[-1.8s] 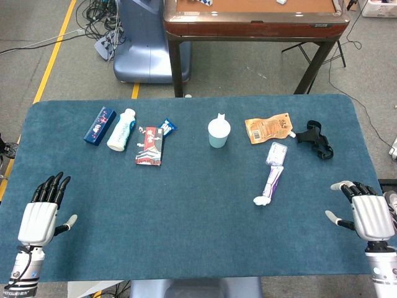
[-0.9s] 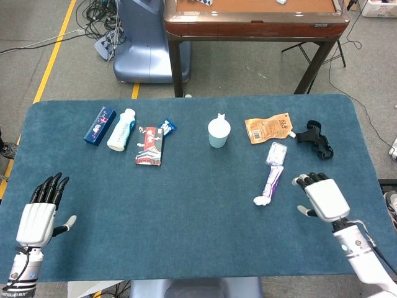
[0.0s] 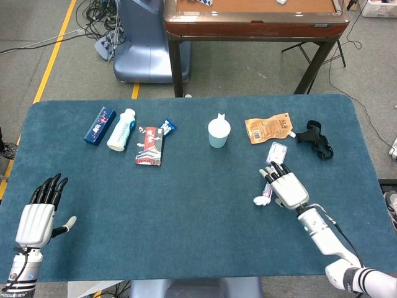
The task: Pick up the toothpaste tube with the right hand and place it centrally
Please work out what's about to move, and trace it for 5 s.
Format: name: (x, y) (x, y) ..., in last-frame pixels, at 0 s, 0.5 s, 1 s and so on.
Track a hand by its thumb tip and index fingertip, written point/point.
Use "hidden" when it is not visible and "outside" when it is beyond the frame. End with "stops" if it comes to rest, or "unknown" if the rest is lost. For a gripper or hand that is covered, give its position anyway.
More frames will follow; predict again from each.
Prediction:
purple and white toothpaste tube: (270, 185) (263, 183) (257, 177) (256, 178) (268, 187) (273, 191) (275, 192) (277, 192) (275, 190) (274, 188) (274, 188)
left robot hand: (75, 218)/(67, 179) (73, 218)/(65, 179) (70, 219)/(61, 179) (73, 219)/(65, 180) (75, 219)/(67, 180) (72, 220)/(64, 180) (70, 220)/(61, 181) (69, 221)/(59, 182) stops
right robot hand: (277, 201)/(261, 170) (259, 196)/(243, 166) (243, 188)/(230, 156) (255, 194)/(246, 164) (265, 203)/(257, 173) (270, 202)/(261, 172) (274, 202)/(264, 173) (277, 202)/(265, 174) (273, 199)/(263, 173) (270, 195)/(261, 173) (273, 194)/(266, 175)

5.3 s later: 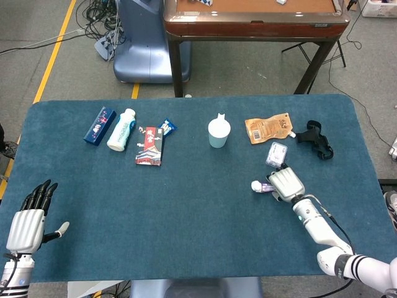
purple and white toothpaste tube: (274, 188) (271, 186) (250, 188) (224, 193) (206, 195) (201, 195) (199, 192) (198, 193) (186, 199) (168, 203) (158, 202)
left robot hand: (68, 223)/(57, 184) (73, 220)/(65, 181) (93, 209)/(100, 171) (127, 206)/(145, 180) (154, 211)/(176, 191) (158, 210)/(179, 191) (154, 210)/(174, 189) (145, 201)/(160, 177) (131, 180)/(138, 154) (138, 178)/(145, 148) (148, 179)/(154, 148)
right robot hand: (273, 193)/(267, 178) (270, 191)/(265, 176) (250, 191)/(242, 177) (227, 196)/(216, 183) (208, 198)/(197, 185) (204, 197)/(193, 185) (202, 195)/(192, 181) (199, 197)/(191, 182) (187, 204)/(182, 188) (169, 208)/(166, 191) (158, 207)/(155, 191)

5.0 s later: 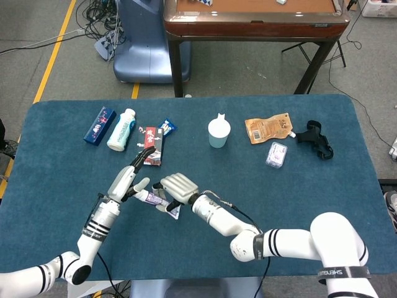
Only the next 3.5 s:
purple and white toothpaste tube: (158, 202) (154, 203) (151, 203) (153, 202) (165, 198) (179, 195) (173, 199) (173, 199)
left robot hand: (148, 179)/(154, 148) (154, 181)/(160, 148) (158, 185)/(165, 152) (156, 186)/(163, 152) (147, 186)/(152, 151) (134, 186)/(137, 151) (125, 186)/(125, 150) (105, 185)/(101, 146)
right robot hand: (158, 207)/(155, 191) (154, 208)/(153, 193) (149, 207)/(151, 193) (151, 206)/(151, 191) (165, 203)/(161, 188) (183, 198)/(172, 180) (201, 193)/(181, 161) (246, 183)/(236, 155)

